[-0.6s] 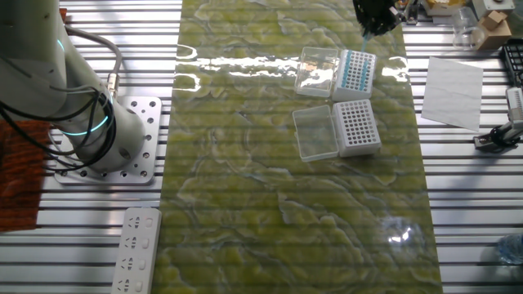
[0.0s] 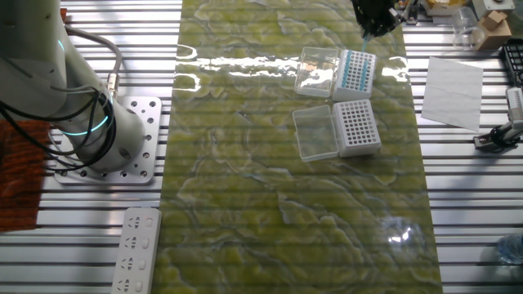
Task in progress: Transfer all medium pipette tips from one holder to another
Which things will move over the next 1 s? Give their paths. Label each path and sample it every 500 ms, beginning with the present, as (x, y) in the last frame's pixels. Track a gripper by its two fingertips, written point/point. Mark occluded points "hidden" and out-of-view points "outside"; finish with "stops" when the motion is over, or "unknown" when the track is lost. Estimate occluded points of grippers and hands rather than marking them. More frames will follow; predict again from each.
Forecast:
blue pipette tip: (365, 42) (363, 54) (363, 54)
gripper: (366, 39)/(367, 40) (363, 38)/(370, 43) (356, 31)/(373, 47)

